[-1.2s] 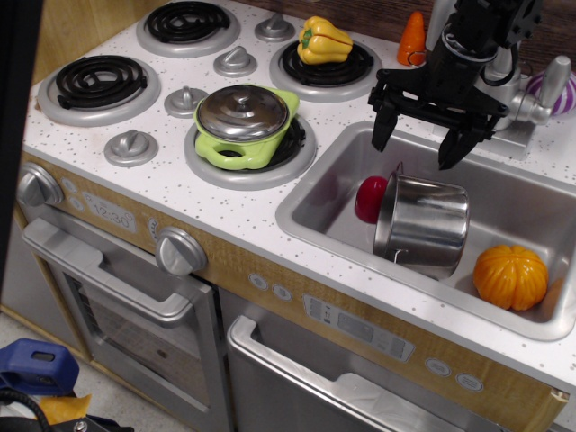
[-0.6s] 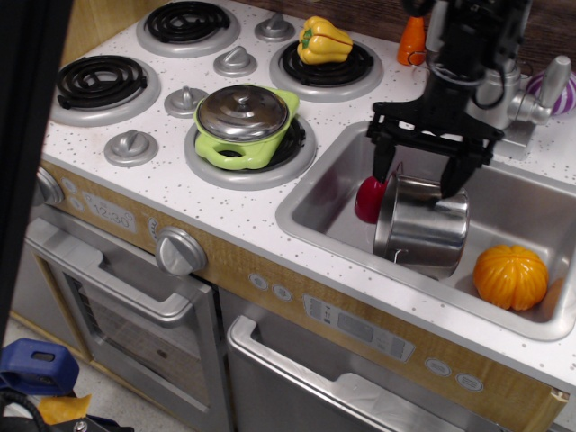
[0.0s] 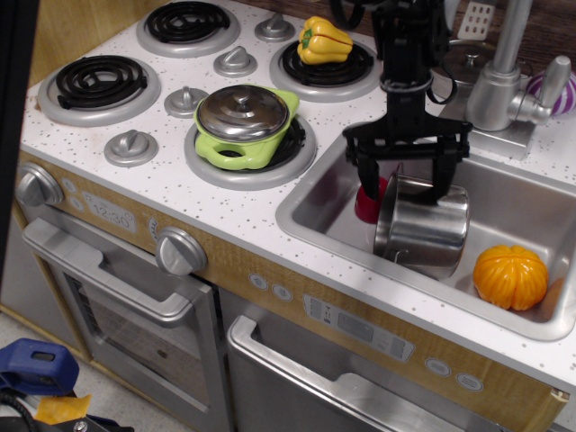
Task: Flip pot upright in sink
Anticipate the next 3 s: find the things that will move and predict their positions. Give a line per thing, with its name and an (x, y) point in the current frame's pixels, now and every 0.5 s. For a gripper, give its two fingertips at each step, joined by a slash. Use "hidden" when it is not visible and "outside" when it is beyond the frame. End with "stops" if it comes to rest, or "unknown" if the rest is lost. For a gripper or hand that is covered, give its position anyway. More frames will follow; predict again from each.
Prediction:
black robot gripper: (373, 198)/(436, 200) (367, 202)/(427, 183) (392, 205)/(450, 189) (424, 212)/(473, 204) (462, 232)/(485, 236) (453, 238)/(484, 244) (433, 235)/(491, 240)

